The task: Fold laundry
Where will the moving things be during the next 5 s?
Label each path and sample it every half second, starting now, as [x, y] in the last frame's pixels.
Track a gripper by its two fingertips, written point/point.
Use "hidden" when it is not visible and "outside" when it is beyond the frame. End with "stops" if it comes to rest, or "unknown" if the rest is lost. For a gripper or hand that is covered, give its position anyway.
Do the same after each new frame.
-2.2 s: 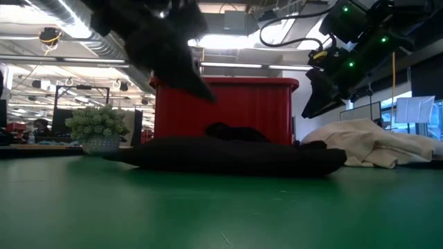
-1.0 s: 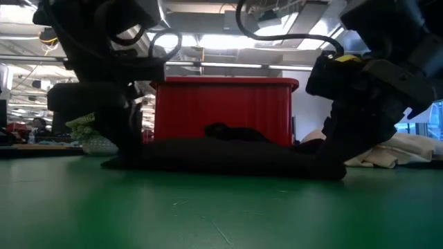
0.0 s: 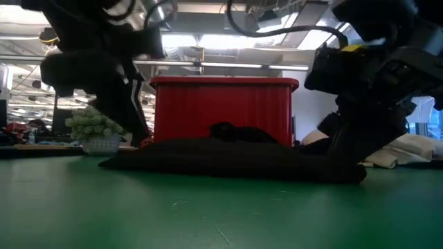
black garment: [235, 156] [239, 155] [247, 156] [247, 157] [230, 157] [214, 159] [206, 159] [205, 159] [205, 160] [204, 161] [199, 167]
left gripper: [143, 140]/[149, 138] [136, 164]/[143, 162] [129, 163]/[137, 161] [120, 164]/[128, 162] [99, 164]/[108, 162] [83, 163]/[93, 161] [83, 152]/[92, 150] [131, 129]/[136, 127] [152, 155]/[160, 152] [173, 181]/[183, 177] [126, 187]/[138, 182]
right gripper: [330, 173]/[325, 168] [330, 154]/[325, 149] [368, 163]/[361, 160] [381, 165]/[372, 162] [396, 172]/[387, 168] [404, 167]/[395, 164] [390, 165]/[381, 162] [357, 158]/[350, 154] [315, 143]/[309, 140] [273, 129]/[269, 125] [249, 133]/[245, 130]

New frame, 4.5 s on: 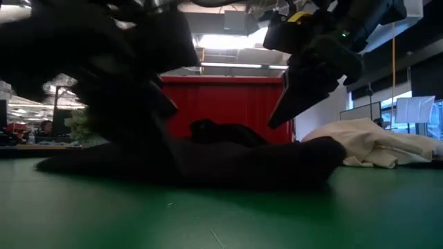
black garment: [204, 161] [199, 167] [194, 173] [192, 177] [192, 177] [192, 177] [192, 177] [192, 177] [194, 178] stops
left gripper: [173, 181]/[183, 177] [126, 187]/[138, 182] [80, 193]/[93, 187] [58, 197]/[73, 191] [55, 198]/[71, 192] [55, 198]/[71, 192] [56, 197]/[71, 191] [57, 195]/[73, 190] [91, 181]/[105, 175] [125, 166]/[136, 161] [159, 151]/[168, 147]
right gripper: [273, 129]/[269, 125] [249, 133]/[245, 130] [225, 137]/[221, 135] [231, 143]/[227, 140] [250, 117]/[246, 115] [262, 110]/[258, 107] [268, 127]/[264, 124] [274, 136]/[270, 133] [300, 148]/[295, 144] [327, 160]/[320, 155] [353, 173]/[345, 166]

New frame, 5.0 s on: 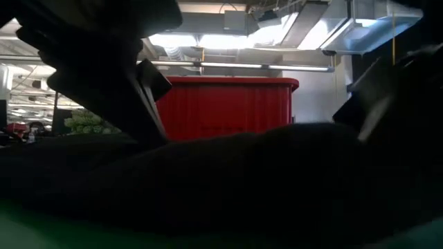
black garment: [197, 178] [200, 178] [197, 173] [195, 169] [197, 169] [214, 172] [240, 173] stops
left gripper: [159, 151]/[168, 147] [162, 149]/[171, 144] [170, 150]/[179, 146] [153, 148]/[162, 143] [119, 157]/[129, 151] [88, 170]/[101, 164] [86, 172]/[99, 166] [82, 134]/[93, 130] [79, 103]/[89, 99] [66, 143]/[79, 138] [43, 175]/[59, 170]
right gripper: [353, 173]/[345, 166] [346, 180]/[337, 173] [331, 185]/[324, 176] [322, 187]/[314, 177] [320, 188]/[311, 178] [357, 188]/[347, 178] [417, 187]/[405, 177] [400, 130]/[390, 120] [382, 117]/[374, 110] [372, 161]/[365, 156] [335, 156]/[330, 152]

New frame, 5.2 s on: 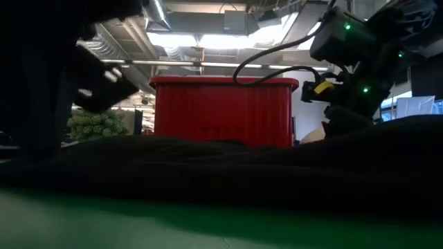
black garment: [239, 169] [239, 169] [239, 171] [243, 172] [250, 172] stops
left gripper: [37, 166]/[53, 162] [121, 120]/[129, 117] [81, 148]/[92, 145] [49, 163]/[63, 159] [79, 119]/[91, 115] [132, 48]/[143, 45] [147, 39]/[165, 33] [143, 39]/[161, 29] [143, 37]/[165, 27] [150, 34]/[188, 27] [159, 40]/[202, 41]
right gripper: [323, 154]/[318, 150] [315, 110]/[310, 107] [362, 138]/[332, 118] [389, 178]/[380, 172] [418, 173]/[407, 168] outside outside outside outside [352, 15]/[314, 5] [369, 17]/[359, 5]

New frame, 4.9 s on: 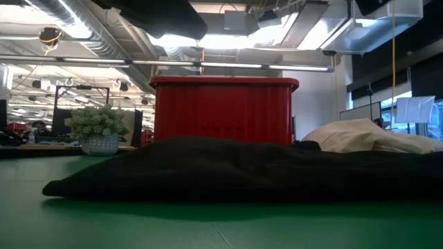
left gripper: [157, 39]/[200, 39] [164, 45]/[209, 47] [179, 56]/[214, 57] [199, 70]/[217, 68] [205, 85]/[212, 80] [160, 98]/[176, 96] [114, 88]/[161, 105] [121, 88]/[165, 102] [129, 88]/[169, 99] [135, 87]/[172, 96] [115, 99]/[162, 102]
right gripper: [365, 15]/[357, 4] [385, 25]/[366, 8] [392, 29]/[365, 11] [390, 29]/[358, 14] [383, 38]/[347, 30] [387, 57]/[369, 53] [394, 61]/[377, 49] [385, 77]/[367, 52] [377, 93]/[357, 55] [365, 105]/[349, 56] [379, 115]/[362, 71]

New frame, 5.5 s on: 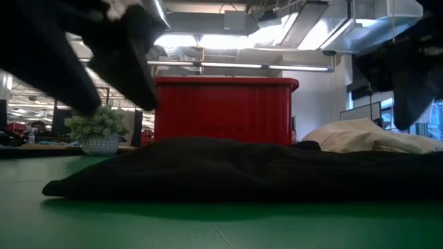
black garment: [251, 172] [251, 172] [251, 173] [251, 173] [255, 173] [264, 165] [253, 140] [241, 116] [228, 102] [247, 96] [264, 93]
left gripper: [90, 115]/[150, 110] [92, 149]/[154, 136] [94, 184]/[158, 162] [96, 212]/[161, 183] [120, 203]/[157, 182] [161, 183]/[170, 176] outside outside outside outside outside
right gripper: [401, 129]/[379, 90] [416, 154]/[393, 120] [431, 178]/[407, 149] [442, 197]/[420, 173] [442, 192]/[437, 176] [442, 185]/[439, 176] outside outside outside outside outside

